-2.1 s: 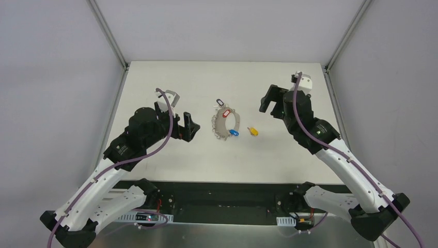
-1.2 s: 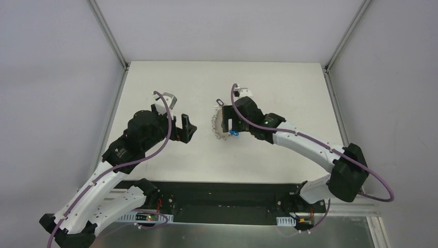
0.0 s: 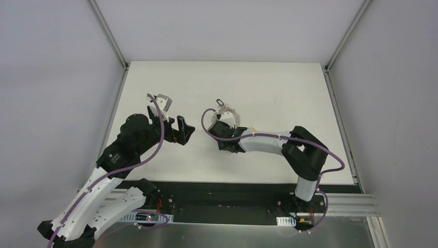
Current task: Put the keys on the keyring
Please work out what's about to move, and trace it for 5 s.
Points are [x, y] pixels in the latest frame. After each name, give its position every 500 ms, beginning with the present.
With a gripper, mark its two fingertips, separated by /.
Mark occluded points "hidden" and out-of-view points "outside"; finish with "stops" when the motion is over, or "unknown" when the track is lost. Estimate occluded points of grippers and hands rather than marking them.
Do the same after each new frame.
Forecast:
metal keyring plate with small rings: [225, 123] [225, 123] [225, 123] [225, 122] [225, 121] [225, 123] [226, 127] [234, 144] [230, 155] [225, 163] [223, 160]
key with red tag: [227, 113] [227, 113] [227, 113] [227, 113] [227, 112] [228, 113] hidden [230, 156] [225, 165] [220, 175] hidden
key with black tag: [220, 103] [220, 103] [220, 103] [220, 103] [220, 102] [221, 104] hidden [236, 160] [229, 167] [222, 175] hidden
robot's left gripper: [175, 119]/[195, 127] [175, 119]/[194, 127] [176, 119]/[195, 127] [176, 119]/[195, 128] [176, 119]/[195, 128] [176, 119]/[195, 128] [176, 119]/[195, 128] [176, 119]/[195, 128] [190, 126]/[204, 139] [204, 133]/[209, 150] [208, 132]/[211, 149]
robot's right gripper: [223, 143]/[230, 142] [221, 139]/[227, 137] [222, 138]/[227, 136] [223, 138]/[226, 136] [225, 135]/[225, 135] [226, 138]/[226, 138] [230, 135]/[230, 135] [239, 131]/[239, 131] [233, 137]/[233, 137] [227, 148]/[227, 148] [224, 147]/[224, 147]

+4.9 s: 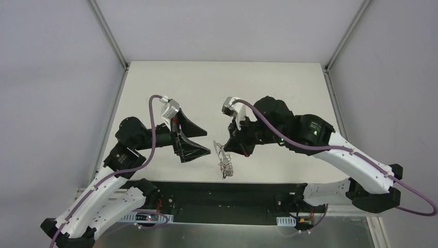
metal keyring plate with small rings: [224, 160] [220, 162] [211, 168] [210, 171] [212, 171] [211, 173] [217, 172] [207, 174] [216, 180] [229, 197] [229, 198]
key with red tag: hidden hidden [205, 180] [205, 181] [211, 181] [206, 182] hidden [204, 185] [203, 185] [206, 191] [206, 192]
key with blue tag: hidden hidden hidden hidden hidden hidden hidden hidden [220, 186] [249, 209] [252, 210]
robot's left gripper: [208, 132]/[211, 149] [210, 131]/[211, 149] [211, 140]/[208, 155] [210, 152]/[208, 157] [210, 155]/[209, 156] [211, 157]/[209, 161] [211, 158]/[211, 159] [204, 156]/[204, 157] [204, 151]/[204, 152] [205, 146]/[205, 147] [203, 144]/[206, 153]
robot's right gripper: [225, 148]/[225, 148] [221, 150]/[221, 150] [211, 153]/[211, 153] [210, 156]/[210, 156] [212, 157]/[212, 157] [212, 157]/[212, 157] [212, 158]/[213, 158] [215, 162]/[219, 152] [206, 162]/[209, 151] [216, 152]/[222, 143] [227, 159]/[238, 151]

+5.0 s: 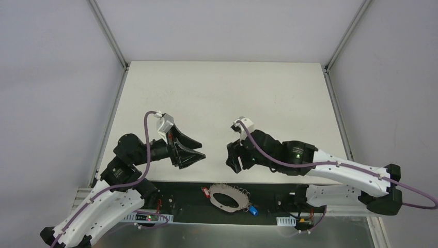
metal keyring plate with small rings: [229, 198] [229, 198] [229, 198] [229, 198] [229, 198] [229, 195] [233, 174] [233, 159] [224, 140] [220, 129] [217, 129]
key with red tag: [206, 192] [206, 192] [206, 192] [206, 192] [206, 192] hidden [217, 162] [218, 143] [209, 122] [209, 109] [205, 108]
key with blue tag: [253, 210] [253, 210] hidden hidden hidden hidden [248, 192] [246, 183] [232, 168] [225, 159] [222, 160]
robot's left gripper: [202, 144]/[206, 154] [188, 141]/[199, 153] [181, 143]/[194, 153] [180, 143]/[193, 154] [180, 144]/[193, 154] [182, 143]/[195, 153] [184, 144]/[194, 161] [190, 145]/[194, 168] [198, 147]/[198, 171] [200, 144]/[201, 167] [200, 137]/[203, 159]
robot's right gripper: [227, 162]/[238, 154] [223, 198]/[233, 184] [217, 205]/[224, 189] [214, 214]/[221, 197] [221, 207]/[226, 194] [229, 189]/[229, 189] [232, 169]/[232, 168] [234, 152]/[234, 152] [224, 130]/[225, 130] [222, 120]/[222, 120] [217, 118]/[217, 118]

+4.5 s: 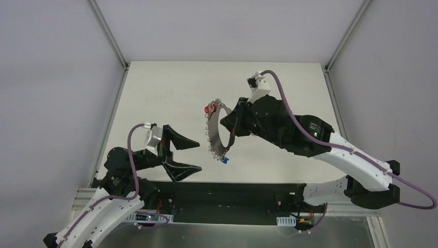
metal keyring plate with small rings: [220, 129] [217, 129] [213, 129] stops
key with red tag: [209, 109] [205, 108] [200, 108] [198, 108] stops
key with blue tag: [224, 160] [222, 159] [220, 159] [217, 160] stops
robot's left gripper: [200, 143]/[201, 166] [200, 137]/[203, 159] [200, 142]/[201, 150] [200, 146]/[200, 151] [197, 143]/[198, 155] [195, 142]/[197, 152] [196, 142]/[198, 148] stops
robot's right gripper: [222, 120]/[222, 120] [216, 118]/[217, 118] [214, 119]/[214, 119] stops

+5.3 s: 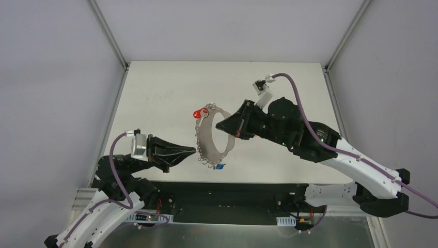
metal keyring plate with small rings: [215, 136] [211, 141] [211, 142] [211, 145] [210, 147] [192, 168] [198, 168] [222, 185] stops
key with red tag: [200, 113] [194, 121] [199, 125] hidden hidden [177, 182] [202, 157] [212, 170] stops
key with blue tag: [220, 166] [221, 168] [218, 167] [218, 167] [219, 167] [189, 195] [193, 195] [209, 209] stops
key with black tag: hidden hidden hidden hidden hidden [183, 175] [203, 151] [216, 166] stops
robot's left gripper: [195, 148]/[195, 149] [194, 149]/[194, 150] [193, 149]/[193, 150] [194, 148]/[194, 149] [194, 147]/[194, 148] [194, 147]/[194, 148] [195, 147]/[195, 148] [195, 147]/[195, 148] [196, 147]/[197, 149] [191, 144]/[197, 157] [186, 145]/[194, 161]
robot's right gripper: [217, 124]/[217, 124] [212, 129]/[213, 129] [213, 132]/[217, 134] [215, 136]/[220, 137] [218, 141]/[224, 144] [218, 141]/[225, 144] [214, 142]/[222, 141] [212, 149]/[218, 143] [224, 166]/[232, 160] [230, 202]/[235, 191] [230, 210]/[232, 194]

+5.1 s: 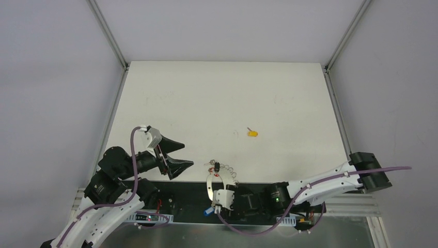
metal keyring plate with small rings: [223, 186] [223, 186] [223, 186] [223, 185] [222, 185] [222, 184] [223, 184] [224, 183] [219, 175] [215, 170] [212, 166]
key with blue tag: [210, 210] [210, 210] [210, 210] [210, 210] [210, 210] [210, 210] [210, 210] [212, 209] [214, 189] hidden hidden
key with black tag: [217, 166] [217, 166] [217, 166] [217, 166] [217, 166] [216, 165] [215, 164] [213, 163] [212, 161] [213, 159] [207, 156]
robot's right gripper: [231, 211]/[231, 195] [232, 214]/[228, 200] [234, 216]/[229, 205] [232, 214]/[227, 206] [229, 208]/[226, 204] [229, 208]/[227, 206] [228, 208]/[228, 208] [229, 205]/[229, 205] [220, 188]/[220, 188] [214, 168]/[214, 168] [215, 158]/[215, 157]

